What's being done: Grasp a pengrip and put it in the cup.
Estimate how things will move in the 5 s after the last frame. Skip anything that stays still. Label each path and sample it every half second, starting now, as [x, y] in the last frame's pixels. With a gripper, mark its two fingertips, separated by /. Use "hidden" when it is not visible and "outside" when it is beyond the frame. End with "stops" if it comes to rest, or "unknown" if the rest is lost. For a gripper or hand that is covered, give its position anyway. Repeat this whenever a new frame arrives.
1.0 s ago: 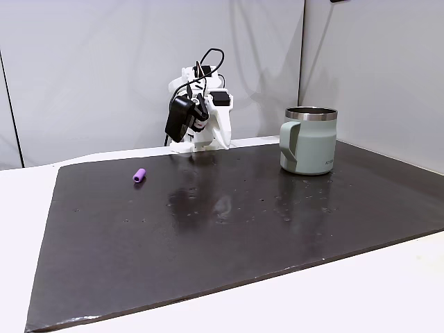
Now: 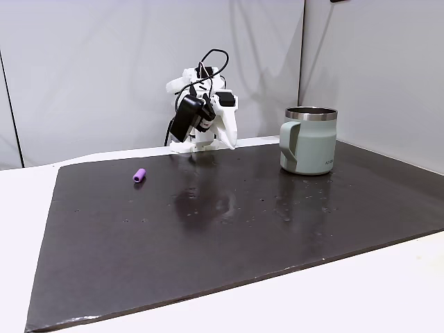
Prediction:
purple pen grip: [139, 176] [139, 176] [139, 176] [139, 176] [139, 176] [139, 176] [139, 176] [139, 176] [139, 176] [141, 176] [159, 162]
white robot gripper: [234, 149]/[232, 147] [210, 145]/[210, 143] [187, 141]/[188, 139] [164, 137]/[166, 135] [164, 145]/[167, 144] [159, 139]/[167, 141] [130, 148]/[154, 146] [122, 160]/[151, 155] [123, 174]/[150, 169] [134, 179]/[147, 176] [154, 164]/[161, 161]

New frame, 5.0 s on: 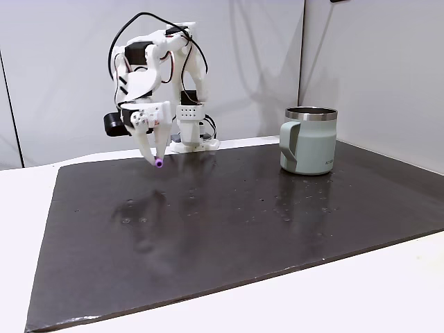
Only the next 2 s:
purple pen grip: [159, 162] [220, 123] [254, 108] [281, 98] [308, 89]
white robot gripper: [154, 164]/[161, 161] [219, 126]/[219, 122] [254, 110]/[253, 107] [283, 100]/[280, 97] [311, 91]/[307, 87]

